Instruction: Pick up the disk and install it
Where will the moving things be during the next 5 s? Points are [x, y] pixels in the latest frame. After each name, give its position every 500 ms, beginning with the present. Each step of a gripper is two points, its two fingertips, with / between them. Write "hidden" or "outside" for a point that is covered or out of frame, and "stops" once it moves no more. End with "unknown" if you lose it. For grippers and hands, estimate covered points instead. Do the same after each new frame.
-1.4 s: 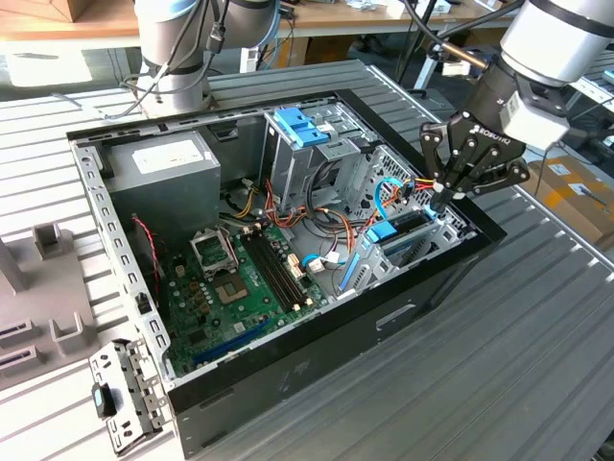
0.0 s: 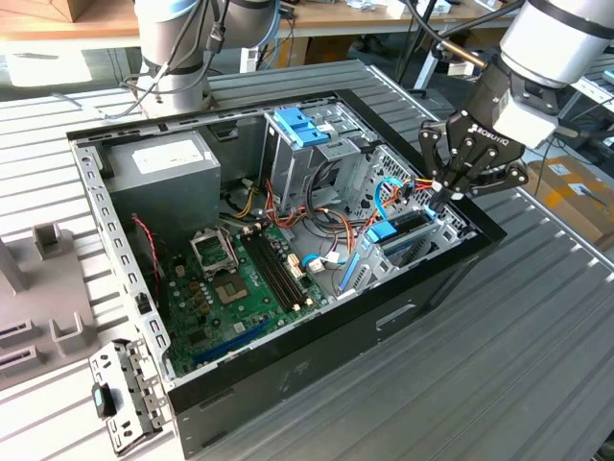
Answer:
gripper: [436, 203]/[437, 204] [436, 203]/[436, 204] [441, 201]/[442, 201] [448, 198]/[448, 198] [450, 197]/[451, 197] [450, 197]/[451, 197] [441, 193]/[460, 201] [445, 186]/[464, 195] [446, 180]/[465, 189] stops

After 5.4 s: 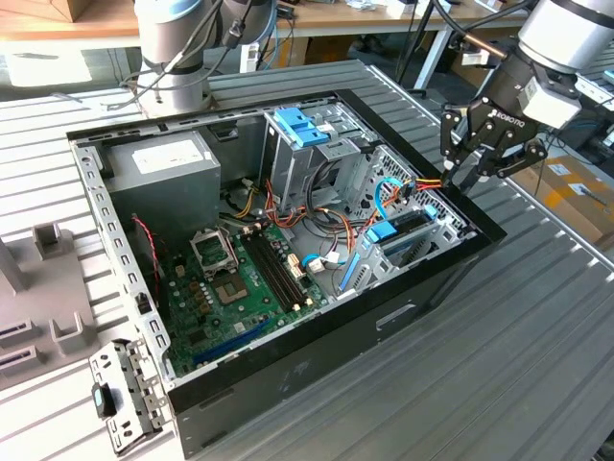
multicoloured SATA power cable: [402, 192] [402, 191] [402, 190] [403, 189] [401, 190] [395, 194] [390, 197] [386, 200] stops
gripper: [445, 180]/[464, 186] [450, 182]/[459, 185] [452, 182]/[457, 184] [453, 182]/[457, 184] [449, 184]/[454, 185] [440, 187]/[445, 189] [431, 191]/[435, 193] [425, 194]/[430, 196] [421, 197]/[425, 199] stops

